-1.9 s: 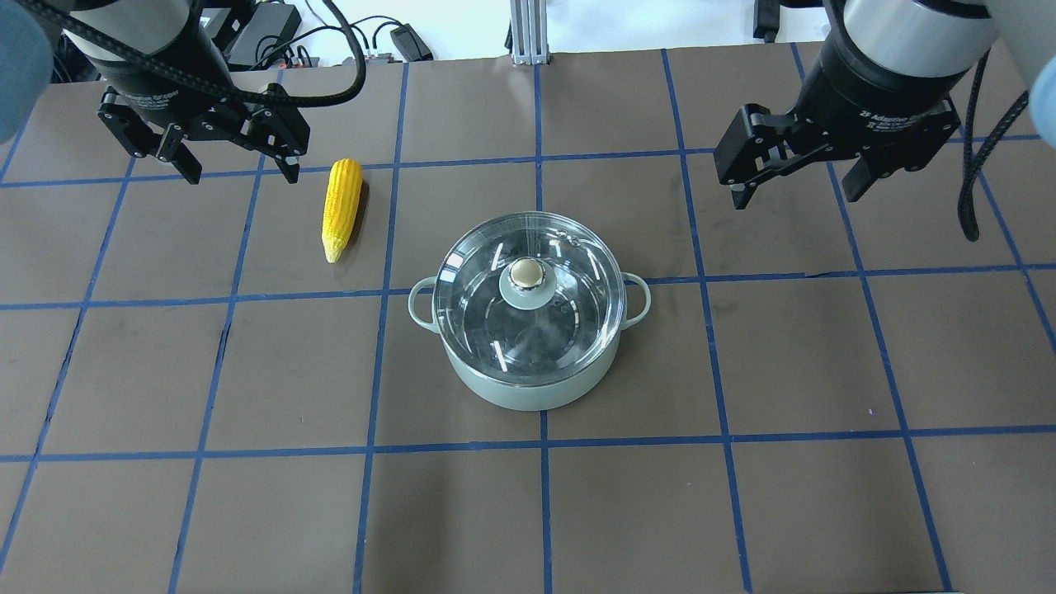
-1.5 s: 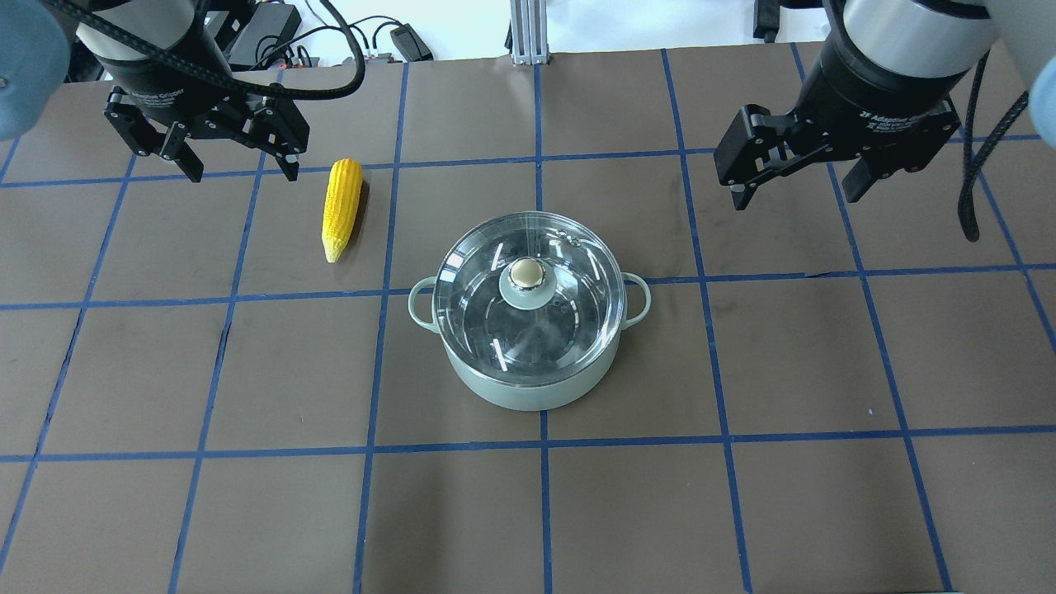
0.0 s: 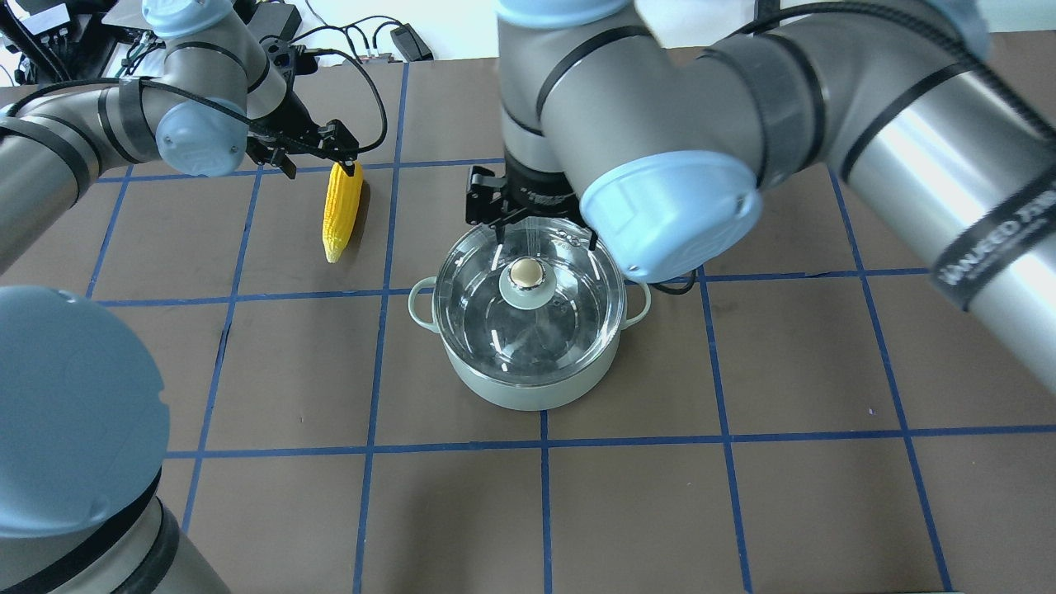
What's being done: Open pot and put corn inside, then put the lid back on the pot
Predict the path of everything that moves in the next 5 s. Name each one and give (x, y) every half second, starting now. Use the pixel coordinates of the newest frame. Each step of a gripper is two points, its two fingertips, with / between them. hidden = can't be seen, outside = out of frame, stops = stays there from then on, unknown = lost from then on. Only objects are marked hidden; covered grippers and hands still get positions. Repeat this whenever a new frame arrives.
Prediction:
yellow corn cob: (342, 208) (342, 208) (338, 207) (332, 205) (297, 198) (295, 187) (382, 195) (506, 258) (520, 295) (521, 301) (523, 306)
glass pot lid with knob: (528, 295) (528, 295) (528, 295) (525, 295) (528, 288) (618, 275) (770, 274) (797, 274) stops
robot's left gripper: (297, 173)/(350, 170) (310, 192)/(359, 191) (315, 186)/(361, 185) (324, 181)/(350, 181) (293, 176)/(316, 177) (273, 157)/(299, 157) (371, 163)/(399, 162) (492, 218)/(521, 217) (510, 257)/(537, 258) (520, 267)/(551, 269) (466, 266)/(533, 275)
robot's right gripper: (506, 240)/(587, 246) (479, 279)/(550, 284) (491, 275)/(557, 280) (505, 271)/(557, 277) (507, 273)/(544, 279) (587, 239)/(631, 245) (750, 236)/(804, 238) (774, 236)/(828, 238) stops

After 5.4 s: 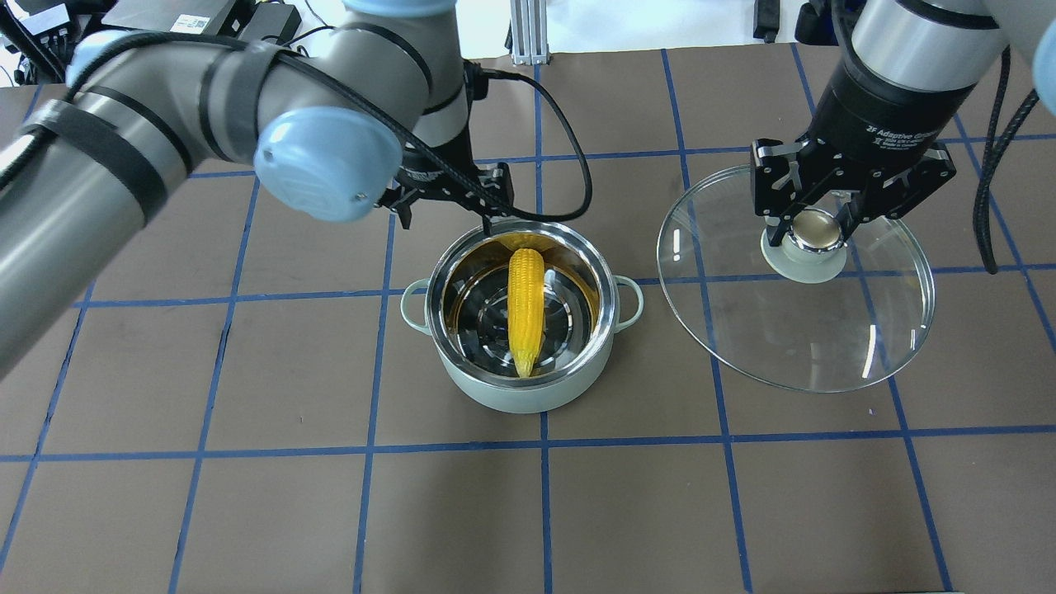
glass pot lid with knob: (797, 276) (782, 275) (742, 275) (592, 290) (524, 304) stops
robot's left gripper: (410, 222)/(483, 227) (263, 150)/(343, 140) (208, 130)/(292, 123) (205, 127)/(289, 121) (203, 127)/(288, 121) (205, 127)/(289, 121) (205, 127)/(290, 122) (208, 127)/(292, 121) (220, 129)/(302, 121) stops
robot's right gripper: (773, 239)/(827, 241) (770, 240)/(823, 242) (722, 240)/(774, 244) (570, 253)/(616, 258) (510, 275)/(551, 280) (502, 278)/(541, 282) stops

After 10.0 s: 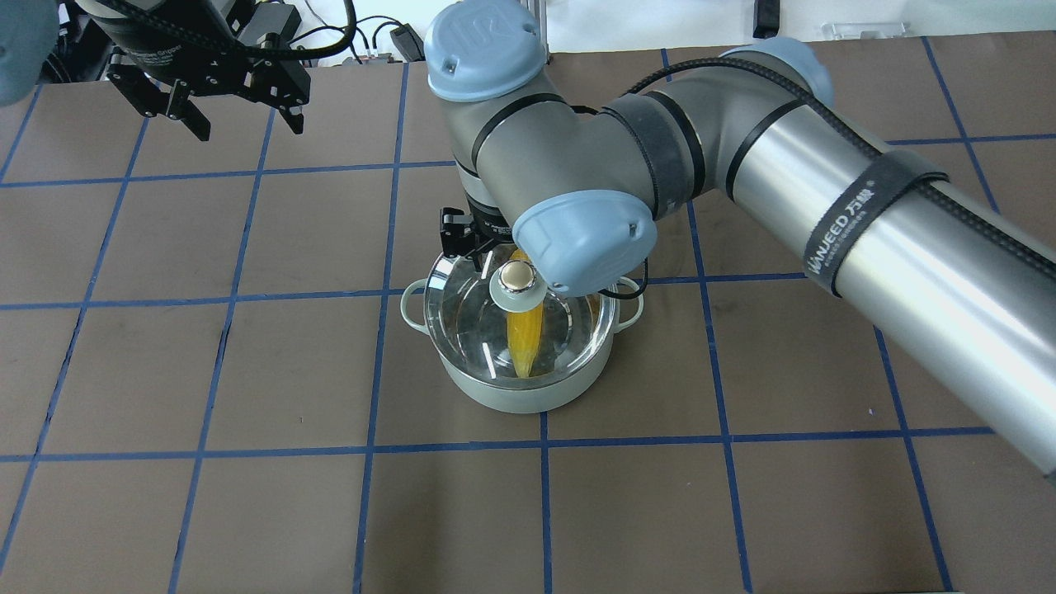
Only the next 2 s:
robot's right gripper: (488, 264)/(562, 260) (549, 230)/(637, 231) (682, 198)/(782, 199) (691, 206)/(792, 206) (677, 195)/(776, 199)

